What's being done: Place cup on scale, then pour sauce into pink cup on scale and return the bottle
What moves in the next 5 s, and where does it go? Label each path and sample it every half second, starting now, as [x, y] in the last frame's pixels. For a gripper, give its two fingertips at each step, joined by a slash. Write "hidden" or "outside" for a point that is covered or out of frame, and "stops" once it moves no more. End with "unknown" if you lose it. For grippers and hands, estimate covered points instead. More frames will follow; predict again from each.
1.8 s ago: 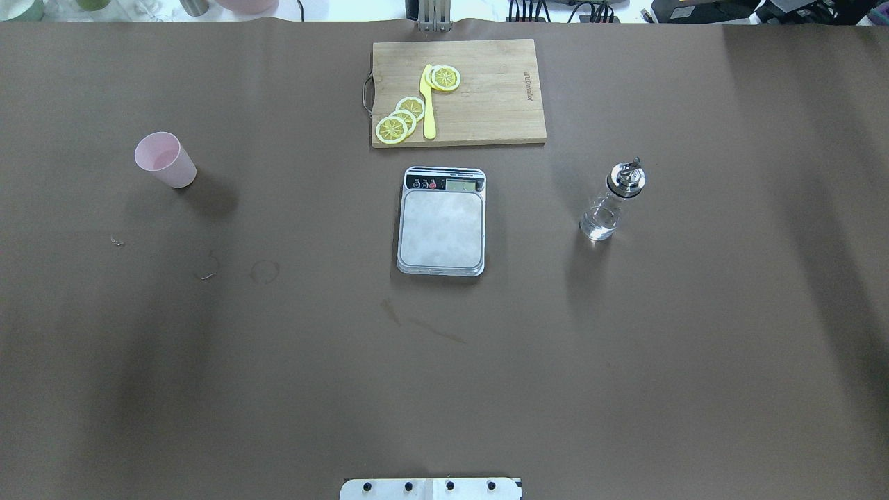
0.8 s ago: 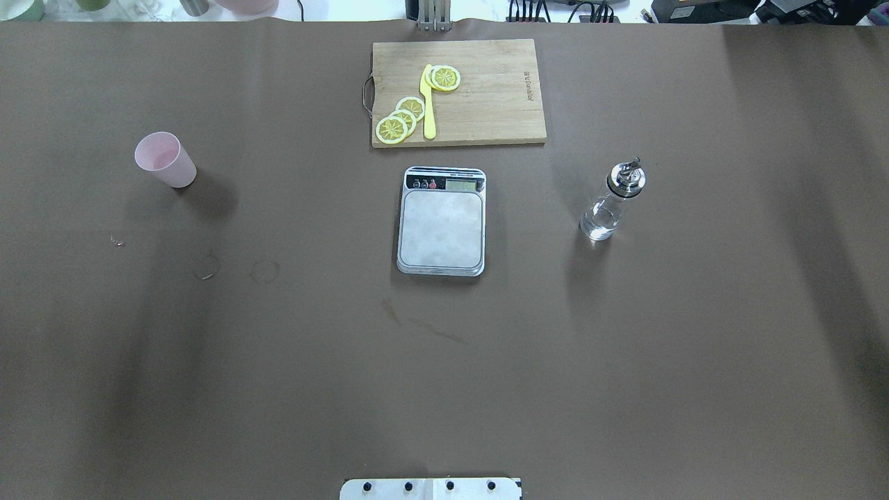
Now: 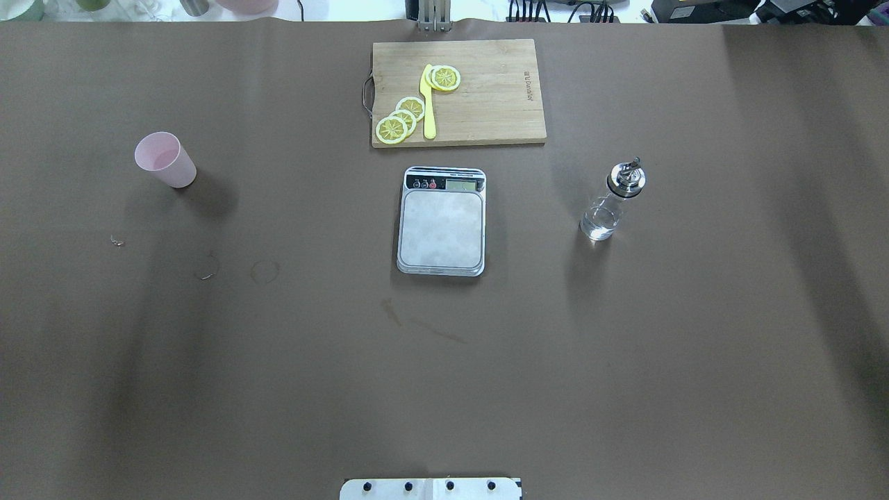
pink plastic cup: [165, 160] [165, 160] [165, 160] [165, 160] [165, 160] [165, 160] [165, 160] [165, 160] [166, 163] [163, 154] [216, 123]
robot's left gripper: outside outside outside outside outside [58, 138]/[113, 127] [94, 147]/[144, 139] [108, 157]/[157, 152] [120, 166]/[157, 162] [140, 161]/[142, 161] [160, 112]/[162, 111]

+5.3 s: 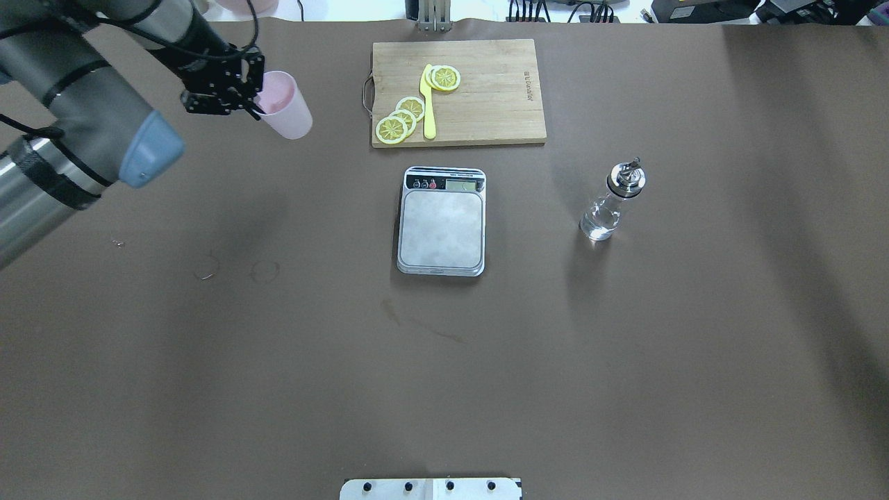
pink plastic cup: [283, 106] [407, 167] [436, 198] [442, 213] stops
robot's left gripper: [260, 116]/[262, 115] [389, 173]/[390, 172] [415, 206]/[417, 205] [420, 219]/[424, 217] [384, 217]/[421, 196] [287, 201]/[342, 176] [229, 183]/[286, 162] [213, 187]/[270, 167] [199, 192]/[257, 175] stops
robot's right gripper: outside outside outside outside outside outside [808, 145]/[866, 134] [733, 180]/[793, 167] [685, 231]/[744, 213] [662, 244]/[718, 224] [637, 241]/[688, 223]

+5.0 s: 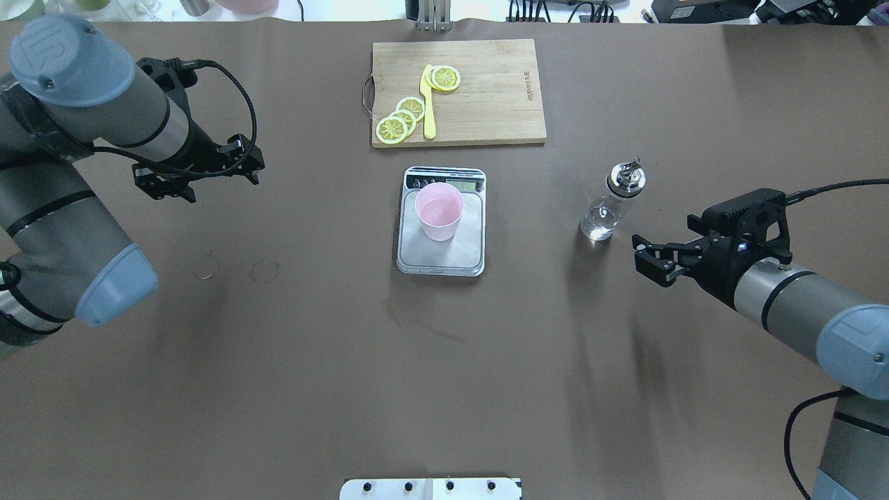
clear glass bottle with metal spout: [611, 203] [611, 203] [611, 203] [611, 203] [611, 202] [610, 198] [611, 196] [609, 184] [592, 166] [567, 156] [560, 176]
robot's left gripper: [195, 194]/[252, 178] [195, 195]/[252, 179] [196, 195]/[253, 179] [197, 195]/[253, 180] [199, 194]/[254, 180] [199, 194]/[254, 180] [199, 194]/[254, 180] [199, 194]/[254, 179] [195, 189]/[250, 174] [170, 172]/[226, 161] [117, 166]/[175, 162]
robot's right gripper: [635, 241]/[686, 223] [616, 233]/[666, 212] [601, 226]/[649, 206] [594, 223]/[641, 202] [584, 207]/[631, 186] [583, 194]/[627, 175] [588, 190]/[622, 176] [586, 176]/[620, 161] [562, 152]/[597, 131] [540, 158]/[573, 130] [536, 180]/[559, 149]

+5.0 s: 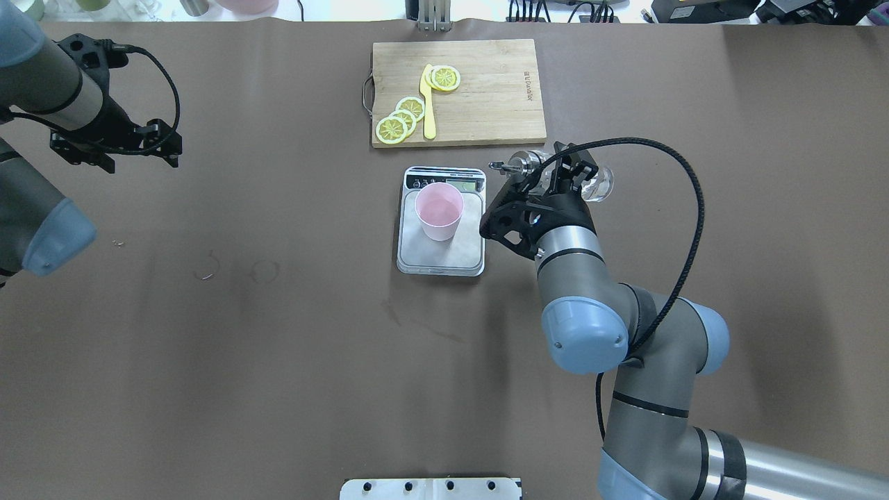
clear glass bottle with metal spout: [560, 176] [557, 171] [555, 165] [550, 161] [547, 155] [546, 153] [545, 153] [543, 161] [567, 149] [594, 146] [630, 149]
robot's left gripper: [115, 166]/[174, 161] [101, 165]/[160, 161] [97, 164]/[155, 159] [97, 164]/[154, 160] [98, 164]/[154, 160] [98, 164]/[154, 160] [94, 161]/[150, 157] [93, 157]/[149, 153] stops
robot's right gripper: [536, 180]/[559, 149] [545, 178]/[557, 145] [539, 174]/[544, 141] [534, 171]/[535, 139] [533, 164]/[529, 133] [536, 159]/[528, 128] [530, 162]/[532, 130] [524, 167]/[537, 135] [550, 150]/[577, 119] [577, 145]/[613, 121] [610, 148]/[648, 133]

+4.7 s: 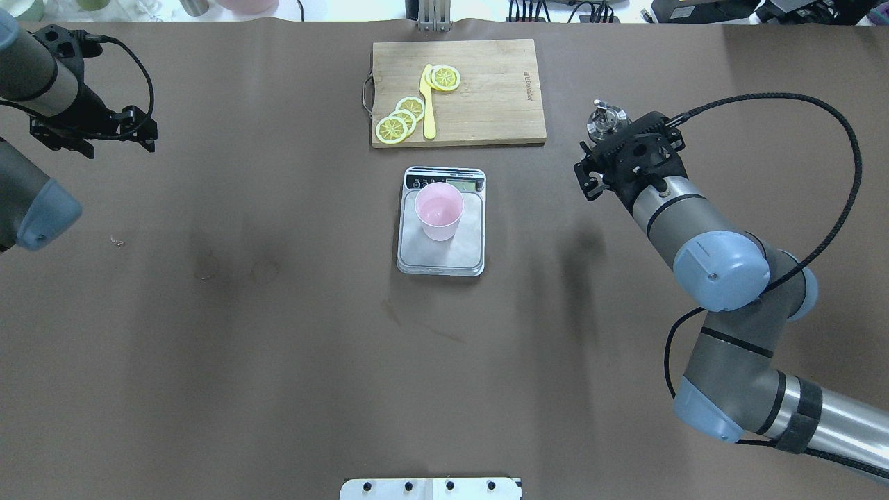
clear glass bottle with metal spout: [608, 147] [651, 150] [663, 152] [668, 156] [669, 160] [667, 166] stops
robot's right gripper: [591, 148]/[628, 128] [626, 144]/[663, 131] [641, 139]/[677, 131] [645, 147]/[680, 140] [646, 151]/[680, 144] [641, 159]/[683, 149] [641, 160]/[689, 149] [672, 173]/[721, 161] [693, 184]/[743, 171] [753, 175]/[803, 163] [861, 106]/outside

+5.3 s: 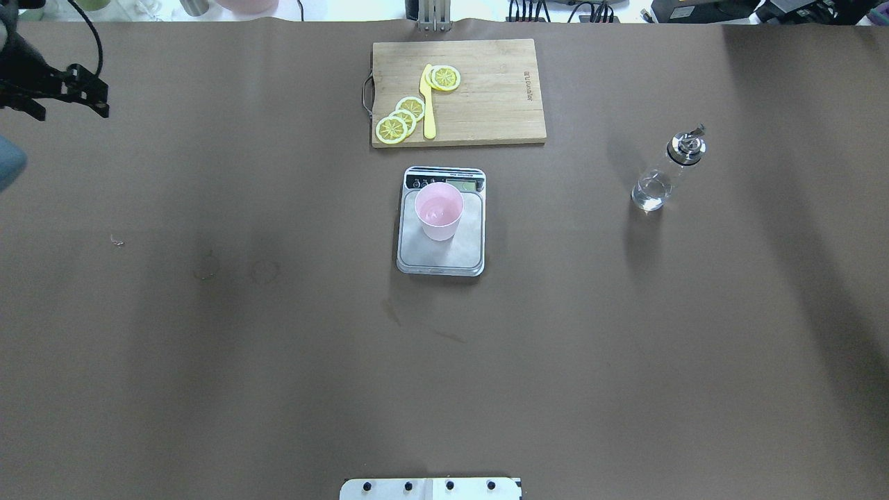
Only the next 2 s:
robot's left gripper: [47, 116]/[106, 114] outside outside outside outside

